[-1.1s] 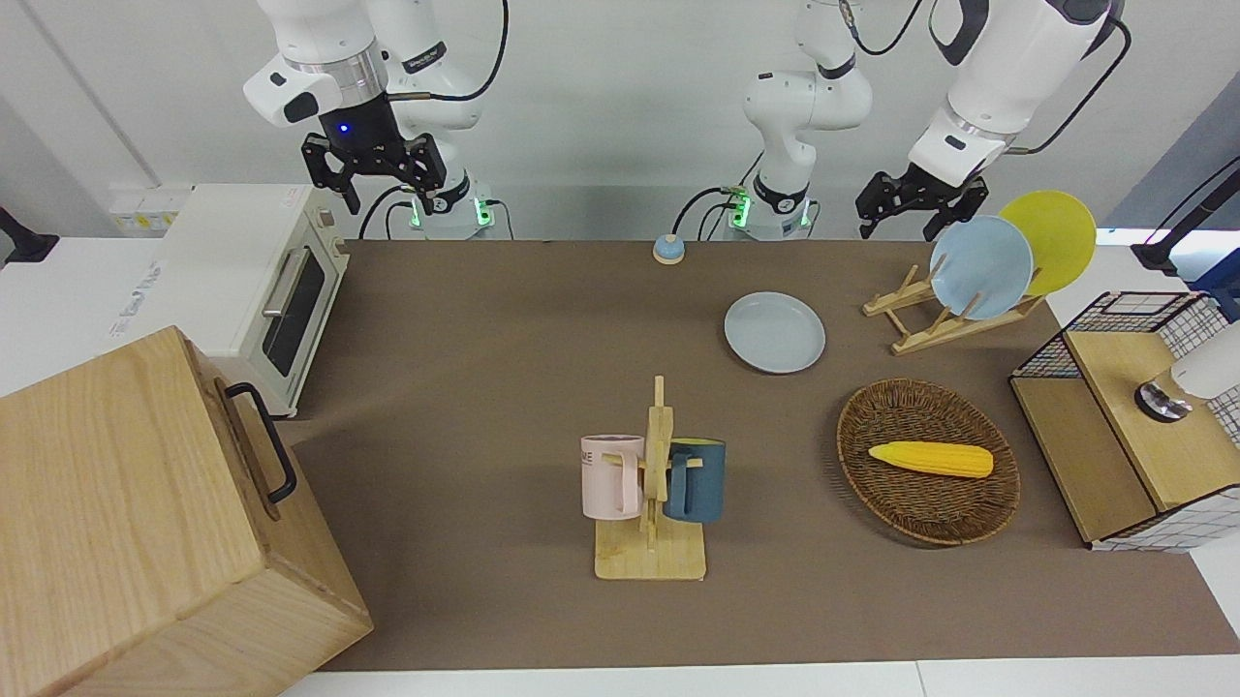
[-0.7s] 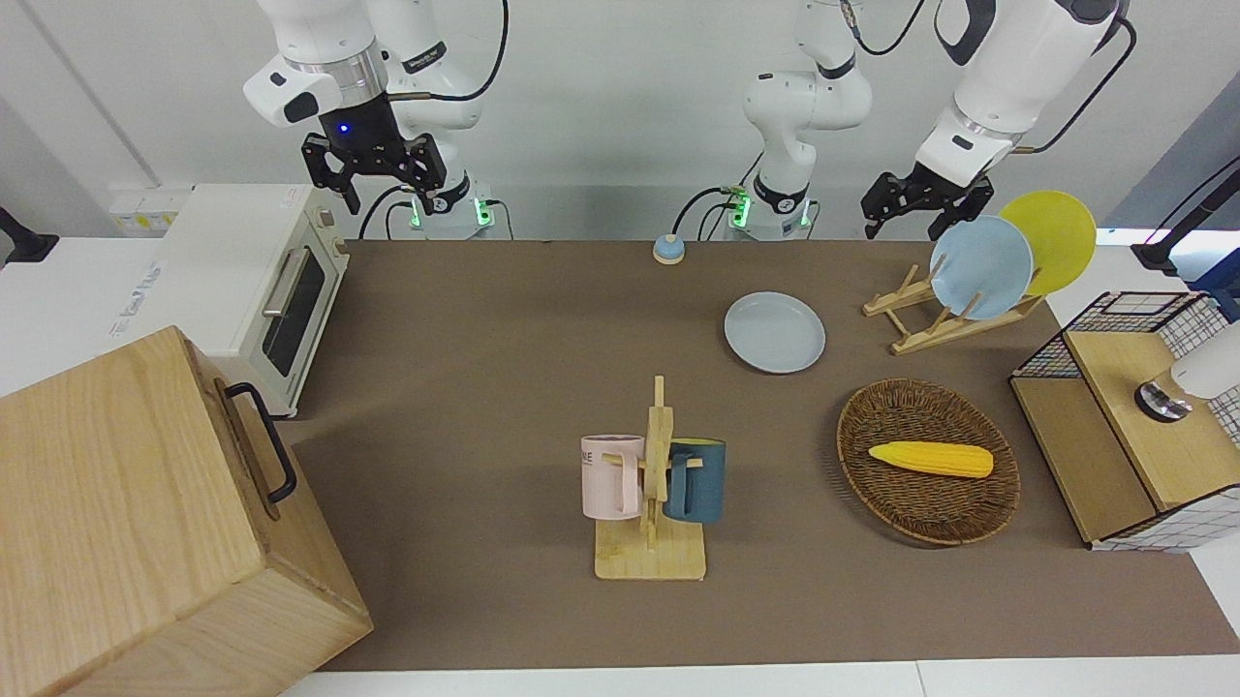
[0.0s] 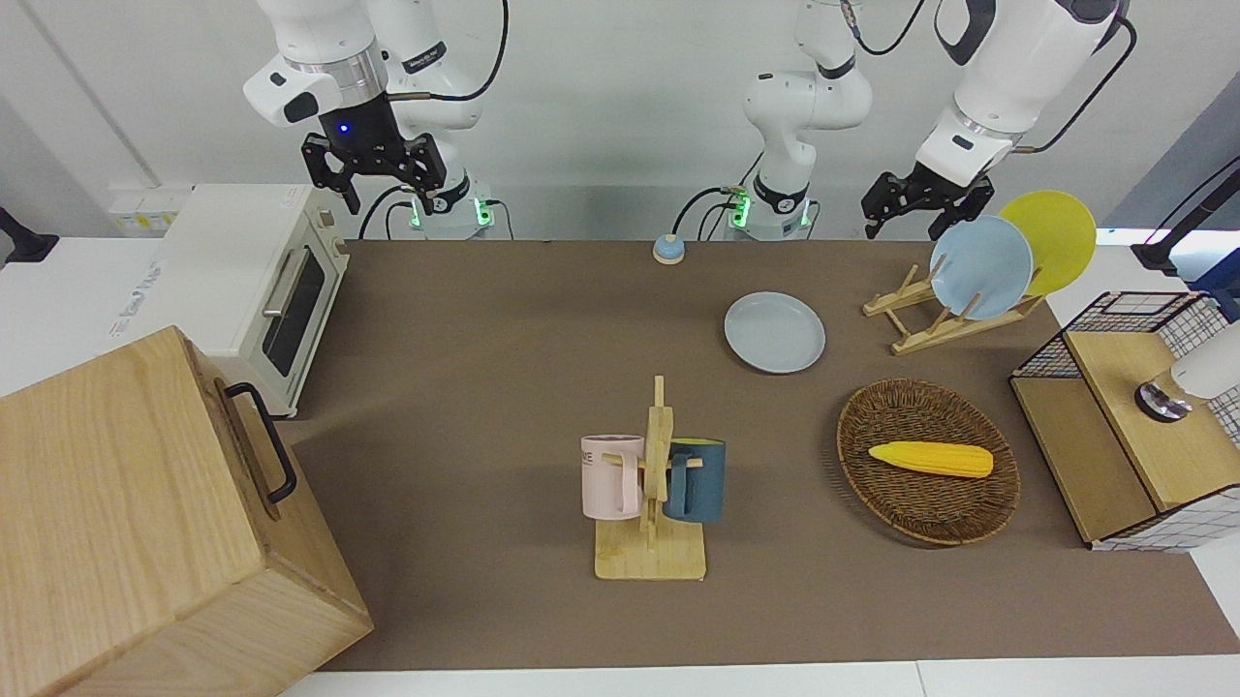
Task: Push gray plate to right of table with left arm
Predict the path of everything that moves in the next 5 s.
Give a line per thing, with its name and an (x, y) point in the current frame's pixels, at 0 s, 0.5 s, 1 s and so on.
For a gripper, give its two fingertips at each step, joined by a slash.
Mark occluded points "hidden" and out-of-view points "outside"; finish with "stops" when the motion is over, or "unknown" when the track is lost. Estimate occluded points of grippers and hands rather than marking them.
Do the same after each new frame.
gray plate: (775, 331) (775, 331) (775, 331) (775, 331) (775, 331) (775, 331) (775, 331) (775, 332) (775, 334) (763, 337) (736, 340)
right gripper: (868, 236)/(932, 240) (868, 237)/(932, 241) (864, 250)/(926, 252) (848, 300)/(895, 300) (833, 316)/(869, 316) (817, 325)/(839, 325) (810, 331)/(827, 330) (808, 333)/(823, 331) (809, 333)/(823, 331) (798, 332)/(811, 330) (769, 331)/(782, 329)

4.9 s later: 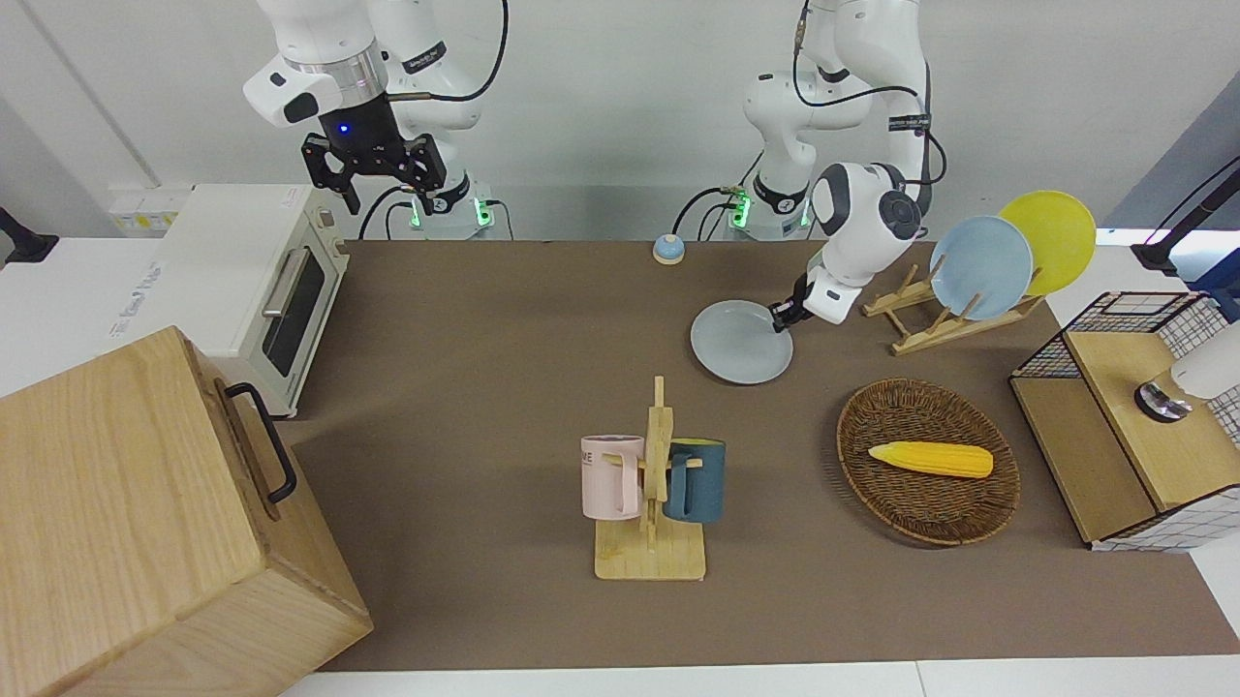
gray plate: (742, 341) (697, 339) (666, 335) (619, 329) (577, 331) (548, 333) stops
right gripper: (775, 331)/(789, 329) (732, 329)/(744, 327) (699, 323)/(711, 323) (652, 318)/(662, 320) (610, 318)/(620, 323) (583, 319)/(593, 325) (573, 323)/(583, 329) (583, 306)/(602, 307) (661, 294)/(689, 292) (752, 296)/(792, 292) (827, 274)/(885, 270)

